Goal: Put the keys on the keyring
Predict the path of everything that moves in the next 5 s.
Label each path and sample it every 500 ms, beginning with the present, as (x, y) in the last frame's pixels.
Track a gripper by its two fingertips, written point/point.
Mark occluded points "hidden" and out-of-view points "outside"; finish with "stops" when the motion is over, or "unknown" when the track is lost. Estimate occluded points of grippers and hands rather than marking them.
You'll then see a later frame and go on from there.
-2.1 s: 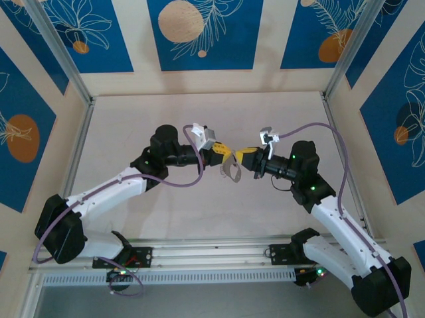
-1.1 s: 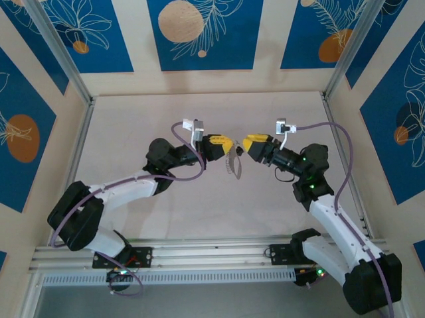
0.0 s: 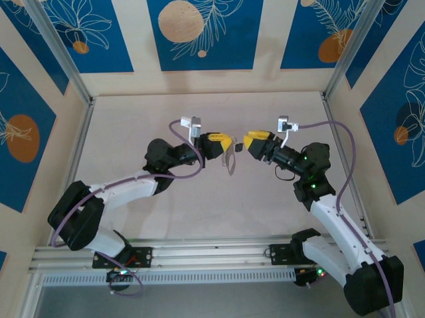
robot's right gripper: (244, 137)/(248, 133) (235, 142)/(237, 137) (235, 142)/(236, 140) (234, 140)/(234, 140) (234, 140)/(234, 140) (233, 139)/(234, 138) (232, 141)/(232, 140) (237, 142)/(239, 138) (236, 144)/(238, 139) (236, 143)/(238, 138) (236, 140)/(239, 133)

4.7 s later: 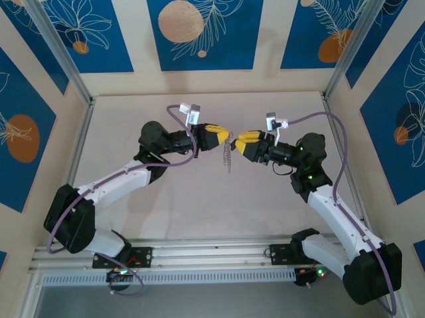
keyring with metal plate and coil: (228, 152) (228, 152) (228, 152) (228, 152) (228, 151) (227, 150) (226, 147) (226, 146) (227, 146) stops
key with black tag: (234, 145) (234, 145) (234, 145) (234, 145) (233, 144) (232, 143) (231, 142) (231, 141) (233, 141) (236, 139) (237, 137)
robot's left gripper: (227, 132)/(227, 133) (227, 133)/(227, 133) (228, 132)/(228, 132) (227, 132)/(227, 132) (227, 130)/(227, 130) (226, 130)/(226, 130) (225, 128)/(225, 128) (225, 127)/(225, 127) (225, 126)/(225, 126) (226, 124)/(226, 127) (219, 117)/(220, 122)
robot's right gripper: (237, 142)/(238, 136) (234, 139)/(236, 133) (233, 136)/(233, 135) (230, 143)/(231, 140) (229, 144)/(229, 144) (226, 149)/(227, 144) (244, 138)/(246, 133) (229, 132)/(231, 128) (230, 128)/(230, 128) (229, 127)/(230, 127) (230, 123)/(230, 123)

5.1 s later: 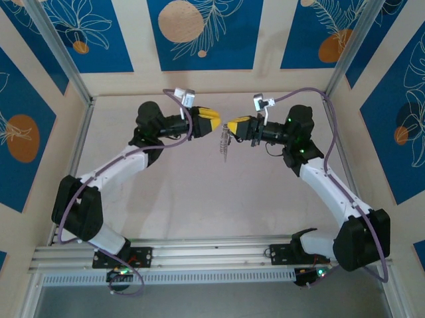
keyring with metal plate and coil: (224, 142) (224, 142) (223, 142) (222, 140) (219, 140) (221, 140) (221, 141) (222, 140) (220, 139) (219, 137) (218, 136)
key with black tag: (236, 136) (235, 136) (234, 135) (227, 134) (224, 133) (224, 134) (226, 138) (227, 140) (225, 137) (224, 134) (223, 132)
robot's right gripper: (229, 124)/(229, 123) (225, 123)/(225, 123) (224, 123)/(224, 123) (224, 123)/(225, 121) (234, 129)/(236, 125) (231, 130)/(233, 125) (225, 134)/(225, 133) (225, 135)/(226, 135) (217, 137)/(217, 136) (222, 139)/(223, 137) (238, 138)/(240, 134)

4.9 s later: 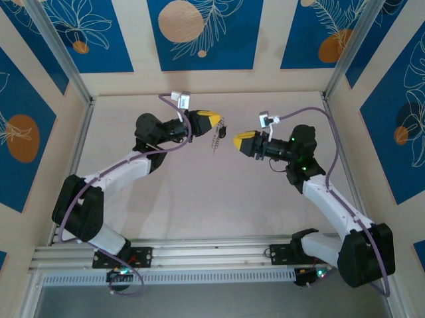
key with black tag: (222, 132) (224, 132) (225, 131) (224, 131) (223, 131) (224, 129) (227, 125) (227, 124) stops
robot's left gripper: (220, 117)/(220, 117) (221, 117)/(221, 117) (221, 116)/(221, 116) (221, 116)/(221, 116) (221, 115)/(221, 115) (220, 113)/(220, 114) (216, 110)/(218, 114) (216, 103)/(218, 108) (220, 110)/(221, 114) (221, 114)/(222, 116) (223, 114)/(223, 115)
robot's right gripper: (233, 140)/(235, 137) (234, 123)/(237, 119) (228, 116)/(230, 113) (225, 116)/(227, 114) (224, 117)/(225, 116) (223, 115)/(223, 115) (227, 114)/(227, 114) (227, 115)/(227, 115) (225, 114)/(225, 114) stops

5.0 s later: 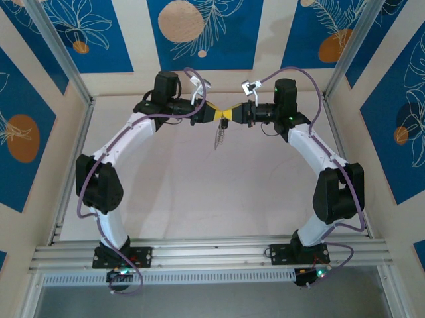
keyring with metal plate and coil: (220, 132) (220, 131) (221, 129) (221, 128) (221, 128) (217, 128) (212, 127) (209, 123) (208, 123) (215, 129) (217, 129)
key with black tag: (224, 123) (225, 121) (225, 120) (225, 119) (226, 122) (222, 125) (218, 125) (215, 124) (213, 122) (220, 122) (222, 122)
robot's left gripper: (223, 114)/(223, 115) (224, 114)/(224, 114) (222, 106)/(222, 106) (225, 108)/(225, 108) (225, 109)/(225, 109) (223, 111)/(223, 111) (221, 109)/(221, 109) (220, 109)/(220, 109) (219, 108)/(219, 108) stops
robot's right gripper: (223, 113)/(223, 113) (237, 117)/(239, 113) (237, 120)/(238, 116) (227, 124)/(228, 119) (225, 122)/(225, 122) (226, 127)/(226, 127) (215, 126)/(215, 126) (217, 126)/(217, 126) (212, 125)/(212, 125) (224, 133)/(225, 132) (235, 122)/(238, 120)

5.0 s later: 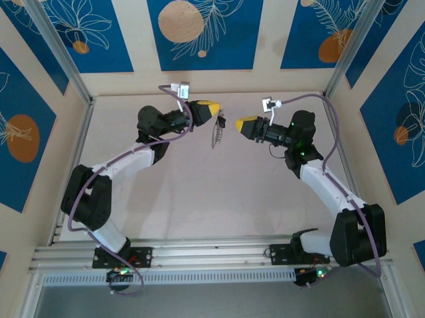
keyring with metal plate and coil: (217, 129) (219, 127) (220, 127) (220, 128) (221, 128) (221, 129) (221, 127) (219, 124) (216, 119) (214, 115) (214, 114)
key with black tag: (222, 122) (225, 121) (224, 120) (225, 120) (226, 120) (225, 121) (226, 122) (225, 118) (224, 113) (223, 107) (222, 106)
robot's left gripper: (219, 106)/(219, 106) (221, 105)/(221, 105) (221, 105)/(221, 105) (221, 105)/(221, 105) (222, 105)/(222, 105) (222, 106)/(222, 106) (223, 105)/(223, 105) (214, 92)/(215, 95) stops
robot's right gripper: (235, 123)/(238, 121) (230, 105)/(232, 104) (226, 105)/(228, 104) (227, 107)/(229, 105) (227, 107)/(229, 105) (225, 108)/(226, 107) (225, 108)/(225, 108) (239, 95)/(239, 95) (232, 87)/(232, 87) (220, 93)/(220, 93) (218, 94)/(218, 94)

